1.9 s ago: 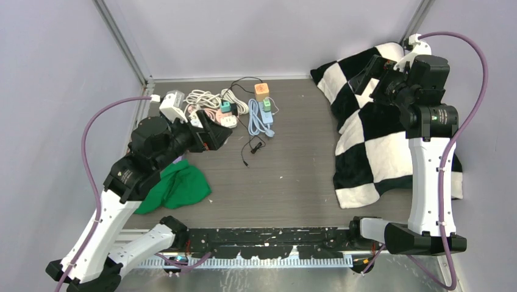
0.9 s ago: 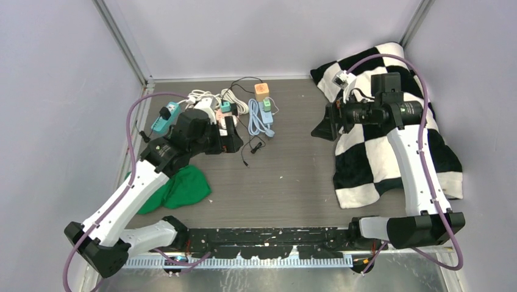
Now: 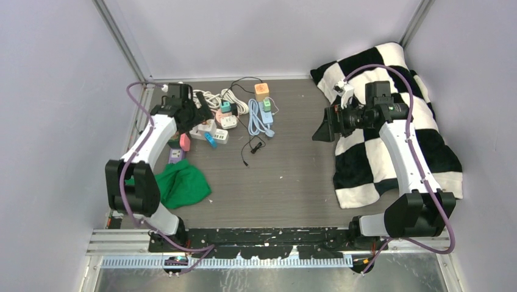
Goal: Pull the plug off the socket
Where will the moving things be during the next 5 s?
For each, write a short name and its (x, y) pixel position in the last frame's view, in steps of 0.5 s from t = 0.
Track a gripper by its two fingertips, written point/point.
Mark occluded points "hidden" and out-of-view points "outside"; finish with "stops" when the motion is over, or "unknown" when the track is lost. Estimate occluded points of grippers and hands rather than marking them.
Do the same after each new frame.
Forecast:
teal power strip: hidden hidden (166, 119) (166, 119) (166, 119) (166, 119) (166, 119) (166, 119) (166, 118) (166, 118) (161, 103)
robot's left gripper: (192, 128)/(212, 117) (193, 118)/(214, 116) (156, 144)/(179, 136) (144, 122)/(164, 114) (155, 112)/(173, 113) (167, 108)/(179, 111) (166, 108)/(179, 111) (161, 109)/(178, 111) (158, 118)/(176, 121) (161, 117)/(173, 119) (159, 108)/(168, 109)
robot's right gripper: (313, 138)/(327, 131) (314, 139)/(327, 134) (312, 138)/(324, 133) (311, 138)/(324, 134) (308, 132)/(319, 128) stops

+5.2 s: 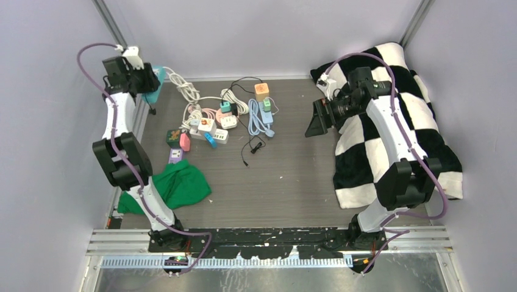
teal power strip: (154, 85) (163, 73) (190, 70) (238, 86) (278, 103) (285, 132) (273, 155) (274, 160) stops
robot's left gripper: (148, 84)/(159, 83) (158, 68)/(168, 64) (183, 64)/(194, 62) (229, 76)/(239, 75) (276, 96)/(286, 96) (288, 127)/(297, 128) (264, 149)/(274, 149) (270, 158)/(280, 162) (268, 157)/(286, 163) (268, 147)/(290, 154) (255, 144)/(275, 142)
robot's right gripper: (306, 135)/(317, 129) (308, 139)/(319, 132) (308, 141)/(318, 133) (315, 140)/(326, 134) (322, 136)/(334, 132) (325, 136)/(337, 134) (324, 139)/(336, 138) (323, 142)/(336, 141) (323, 143)/(335, 142) (322, 144)/(334, 144) (315, 138)/(324, 143)

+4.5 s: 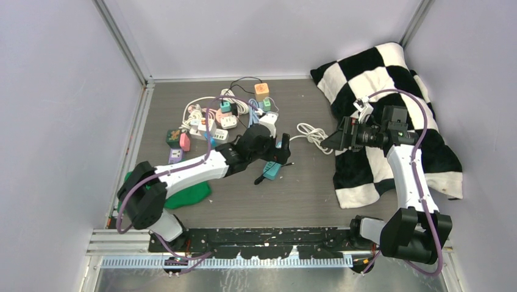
robot's left gripper: (268, 146)/(290, 153) (256, 143)/(276, 141) (271, 146)/(291, 149) (275, 148)/(287, 151) (277, 151)/(285, 154) (278, 151)/(284, 153) (276, 151)/(282, 152) (277, 152)/(283, 154) (277, 153)/(283, 155) (271, 149)/(277, 150) (275, 149)/(281, 151)
robot's right gripper: (322, 143)/(333, 144) (314, 138)/(323, 143) (299, 140)/(301, 141) (287, 145)/(288, 146) (282, 149)/(283, 150) (283, 152)/(284, 152) (282, 152)/(283, 152) (281, 153)/(282, 153) (281, 153)/(282, 154) (277, 150)/(286, 151) (292, 143)/(298, 141)

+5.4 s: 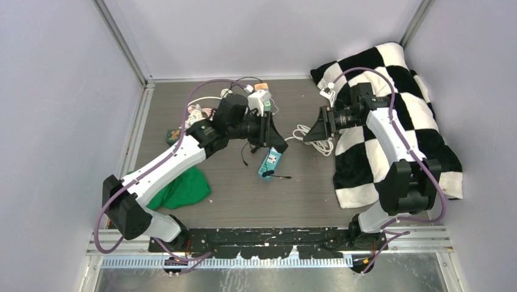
black plug adapter: (279, 144) (238, 101) (190, 72) (159, 84) hidden hidden hidden (162, 107) stops
robot's left gripper: (278, 140)/(283, 141) (234, 95)/(239, 95) (185, 62)/(192, 62) (153, 80)/(159, 78) (136, 64)/(141, 61) (153, 87)/(158, 84) (159, 112)/(173, 103) (156, 109)/(174, 98) (165, 105)/(179, 91) (236, 120)/(254, 118) (261, 140)/(279, 144)
robot's right gripper: (304, 140)/(308, 138) (312, 137)/(317, 135) (317, 134)/(322, 133) (318, 128)/(320, 127) (306, 130)/(308, 127) (301, 132)/(304, 129) (300, 133)/(303, 130) (300, 133)/(303, 130) (299, 126)/(303, 123) stops

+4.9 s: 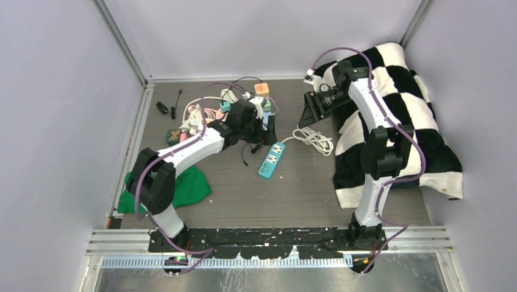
teal power strip: (272, 160) (272, 160) (272, 160) (272, 159) (263, 149) (243, 130) (220, 112) (195, 100) (170, 99) (150, 104) (151, 94)
robot's left gripper: (257, 137)/(276, 140) (265, 147)/(283, 154) (266, 155)/(281, 162) (271, 156)/(281, 162) (267, 142)/(276, 150) (245, 121)/(255, 128) (218, 101)/(230, 106) (193, 90)/(206, 94) (161, 89)/(175, 90) (142, 99)/(156, 98) (144, 90)/(156, 88)
robot's right gripper: (299, 127)/(306, 124) (300, 126)/(308, 124) (301, 126)/(309, 124) (301, 128)/(309, 125) (308, 115)/(316, 112) (313, 107)/(320, 105) (311, 110)/(319, 108) (311, 111)/(318, 109) stops

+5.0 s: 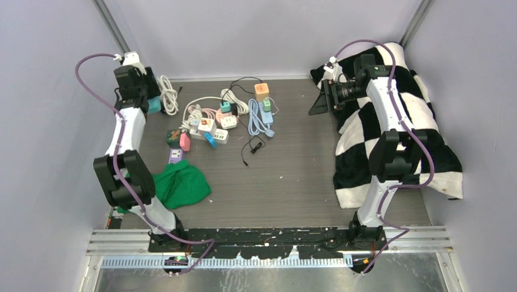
teal power strip: (151, 93) (157, 91) (156, 105) (156, 115) (157, 120) stops
robot's left gripper: (144, 88)/(156, 85) (149, 86)/(160, 83) (149, 104)/(159, 101) (153, 117)/(164, 115) (149, 120)/(168, 116) (142, 109)/(163, 103) (147, 111)/(168, 104) (155, 110)/(175, 101) (169, 112)/(189, 105) (168, 113)/(189, 107) (170, 117)/(191, 109)
robot's right gripper: (309, 114)/(316, 113) (310, 115)/(318, 114) (311, 116)/(319, 115) (308, 117)/(316, 115) (307, 119)/(315, 117) (306, 119)/(314, 117) (303, 120)/(310, 118) (287, 126)/(294, 123) (263, 124)/(275, 121) (259, 113)/(272, 111) (262, 114)/(275, 112)

